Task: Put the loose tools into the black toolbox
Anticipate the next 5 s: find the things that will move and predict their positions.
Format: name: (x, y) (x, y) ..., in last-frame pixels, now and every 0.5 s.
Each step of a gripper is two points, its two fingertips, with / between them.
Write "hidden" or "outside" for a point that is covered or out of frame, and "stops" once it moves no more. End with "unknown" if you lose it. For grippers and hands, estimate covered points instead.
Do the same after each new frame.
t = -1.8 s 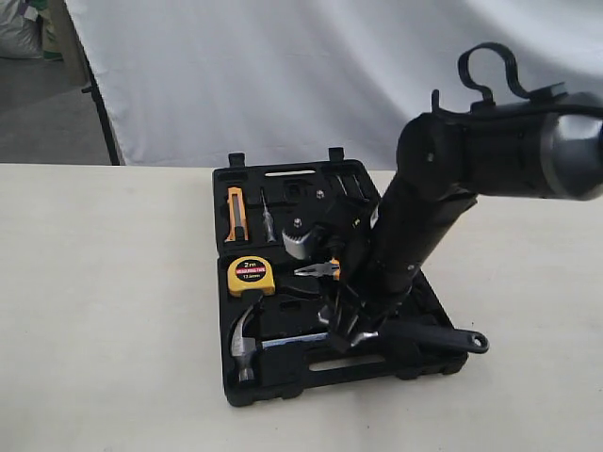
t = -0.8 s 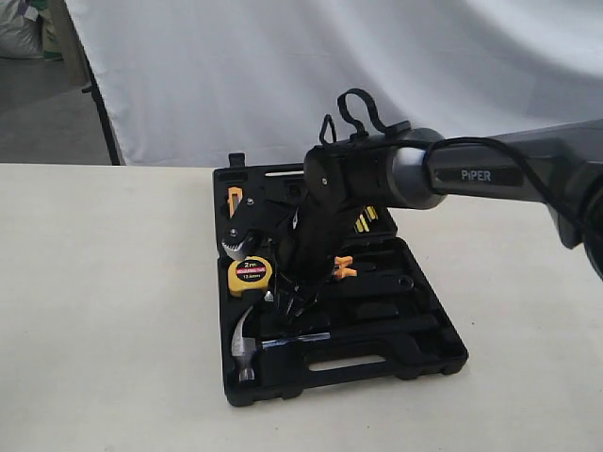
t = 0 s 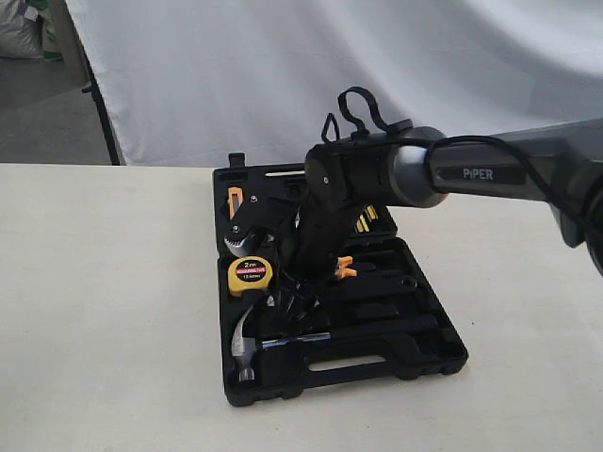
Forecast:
robot's right gripper: (282, 313)/(298, 277) (296, 274)/(296, 274) (301, 294)/(301, 294) (314, 292)/(314, 292) (325, 308)/(325, 308) (322, 277)/(322, 277) (335, 264)/(335, 264) (336, 216)/(336, 216) (354, 128)/(354, 128) (405, 135)/(405, 135) (487, 150)/(487, 150)

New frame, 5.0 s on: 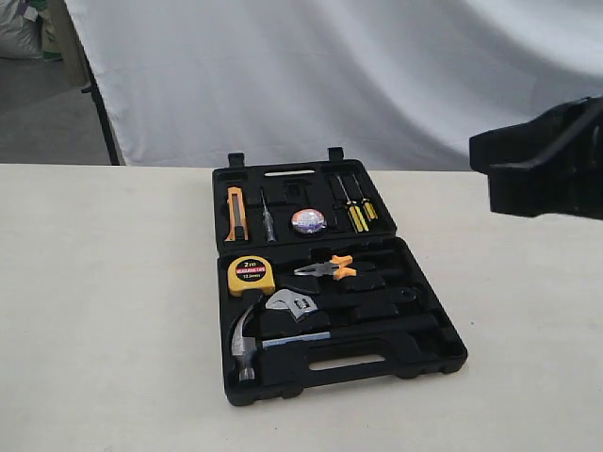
robot's right gripper: (483, 149)/(483, 149) (563, 243)/(563, 243) (574, 365)/(574, 365) (574, 366)/(574, 366) (574, 366)/(574, 366) (574, 366)/(574, 366) (574, 366)/(574, 366) (558, 407)/(558, 407) outside outside outside

